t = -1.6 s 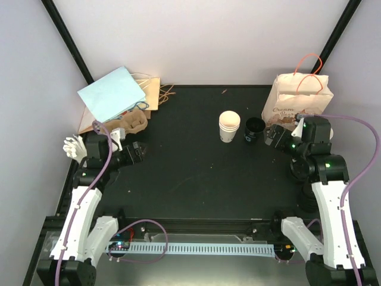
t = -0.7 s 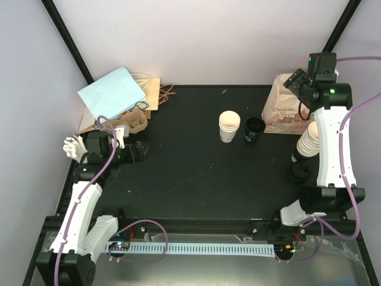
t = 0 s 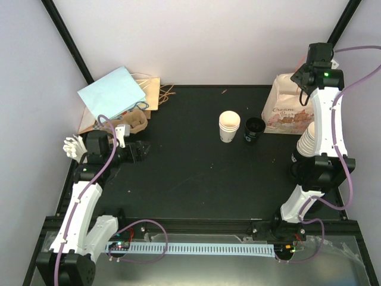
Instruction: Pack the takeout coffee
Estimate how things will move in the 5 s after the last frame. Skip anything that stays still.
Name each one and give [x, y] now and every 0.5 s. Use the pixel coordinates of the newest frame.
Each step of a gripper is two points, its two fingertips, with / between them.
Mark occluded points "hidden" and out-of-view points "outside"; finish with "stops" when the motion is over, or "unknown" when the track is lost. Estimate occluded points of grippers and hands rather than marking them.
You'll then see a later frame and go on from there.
paper bag with orange handles: [295, 104] [272, 76] [249, 48] [197, 79] [197, 138] [190, 148] [183, 156] [176, 165] [176, 165] [176, 165] [170, 163]
robot's left gripper: [135, 146]/[151, 144] [136, 146]/[152, 145] [136, 146]/[152, 145] [132, 145]/[149, 143] [103, 141]/[124, 135] [112, 143]/[132, 139] [131, 150]/[147, 147] [130, 156]/[144, 156] [137, 161]/[151, 159] [150, 162]/[163, 163] [149, 150]/[150, 150]
robot's right gripper: [302, 77]/[313, 87] [295, 50]/[295, 50] outside [217, 18]/[217, 18] [182, 81]/[182, 81] [186, 118]/[186, 118] [190, 142]/[195, 141] [202, 137]/[210, 134] [224, 133]/[238, 129] [250, 133]/[274, 133] [262, 133]/[285, 133]

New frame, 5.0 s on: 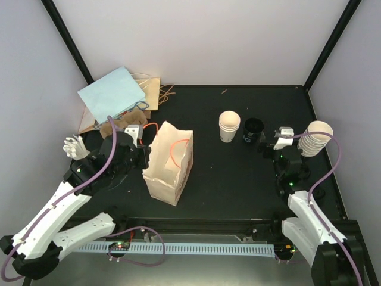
paper bag with orange handles: [170, 163] [170, 158] [171, 153] [171, 152] [172, 153] [173, 155] [181, 157] stops
robot's left gripper: [149, 149]/[149, 149] [150, 143]/[150, 143] [151, 140]/[151, 140] [151, 142]/[151, 142] [151, 145]/[151, 145] [154, 145]/[154, 145] [163, 145]/[163, 145] stops

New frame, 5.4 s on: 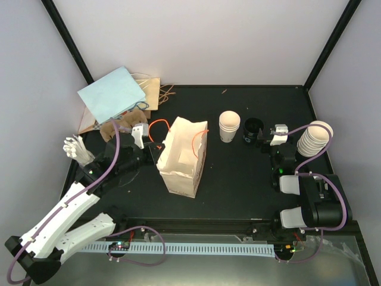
paper bag with orange handles: [183, 157] [183, 157] [183, 157] [183, 157] [185, 153] [186, 149] [188, 145] [187, 130] [186, 121] [190, 118] [191, 118]
robot's left gripper: [163, 146]/[163, 146] [163, 146]/[163, 146] [163, 146]/[163, 146] [163, 146]/[163, 146] [163, 147]/[163, 147] [164, 142]/[164, 142] [168, 133]/[168, 133] [168, 116]/[168, 116] [167, 106]/[167, 106] [168, 100]/[173, 98] [151, 104]/[166, 102]
robot's right gripper: [260, 129]/[282, 129] [260, 129]/[283, 129] [260, 129]/[283, 129] [260, 129]/[283, 129] [260, 129]/[283, 129] [262, 128]/[285, 129] [266, 117]/[288, 121] [259, 119]/[279, 124] [245, 120]/[264, 124] [237, 121]/[251, 122] [234, 118]/[245, 119]

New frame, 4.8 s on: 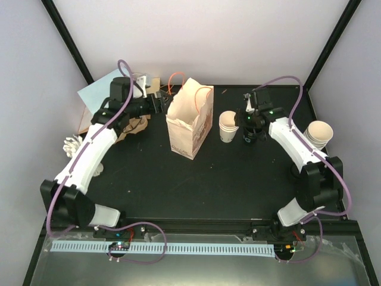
robot's left gripper: [158, 101]/[172, 98] [142, 125]/[157, 125] [140, 136]/[155, 136] [140, 136]/[155, 137] [140, 137]/[155, 137] [140, 137]/[155, 138] [140, 137]/[155, 138] [140, 138]/[156, 138] [144, 142]/[158, 142] stops
robot's right gripper: [235, 118]/[246, 119] [234, 118]/[242, 118] [233, 116]/[239, 116] [235, 116]/[241, 116] [236, 115]/[242, 115] [236, 116]/[240, 116] [237, 117]/[240, 117] [238, 119]/[238, 119] [240, 115]/[240, 115] [238, 118]/[244, 118] [240, 119]/[240, 119]

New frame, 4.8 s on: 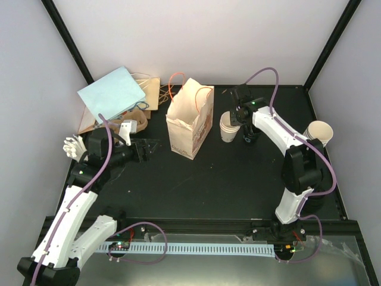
short stack of white paper cups: [229, 127] [227, 140] [225, 152] [222, 163] [220, 165] [217, 166] stops
white paper cup with black lettering: [230, 123] [228, 136] [226, 148] [223, 158] [221, 159] [219, 160] [219, 154] [220, 146] [192, 174] [182, 185] [177, 181]
robot's left gripper: [145, 142]/[159, 142] [160, 152]/[172, 153] [183, 165]/[194, 167] [195, 163]/[204, 163] [200, 164]/[208, 163] [201, 169]/[208, 167] [201, 170]/[208, 168] [194, 166]/[202, 165] [149, 150]/[159, 147] [143, 155]/[154, 153] [146, 157]/[157, 155]
robot's right gripper: [240, 119]/[241, 119] [238, 123]/[238, 123] [238, 138]/[238, 138] [233, 152]/[233, 152] [229, 153]/[229, 153] [228, 154]/[228, 154] [229, 152]/[229, 152] [231, 138]/[231, 138] [199, 162]/[199, 162] [185, 178]/[186, 177] [183, 178]/[188, 172]

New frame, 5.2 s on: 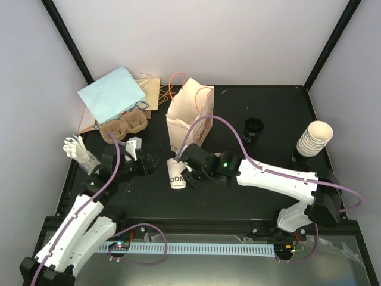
short stack of white paper cups: [218, 167] [218, 167] [218, 162] [220, 148] [222, 135] [222, 125] [222, 122] [223, 122] [226, 122] stops
white paper cup with black lettering: [177, 173] [180, 173] [184, 173] [188, 173] [192, 173] [190, 173] [186, 173] [185, 173] [185, 173] [188, 173] [191, 172]
robot's left gripper: [149, 160]/[161, 158] [153, 166]/[166, 163] [155, 166]/[168, 164] [155, 167]/[168, 164] [155, 166]/[169, 163] [156, 166]/[169, 164] [157, 168]/[170, 165] [157, 168]/[170, 166] [161, 177]/[179, 177] [169, 179]/[188, 180] [178, 180]/[195, 180]
robot's right gripper: [184, 175]/[190, 168] [204, 158]/[213, 152] [225, 161]/[234, 157] [224, 162]/[229, 160] [230, 137]/[230, 137] [230, 116]/[232, 115] [229, 115]/[231, 115] [226, 117]/[235, 116] [230, 103]/[245, 101] [228, 133]/[242, 129] [229, 143]/[243, 138]

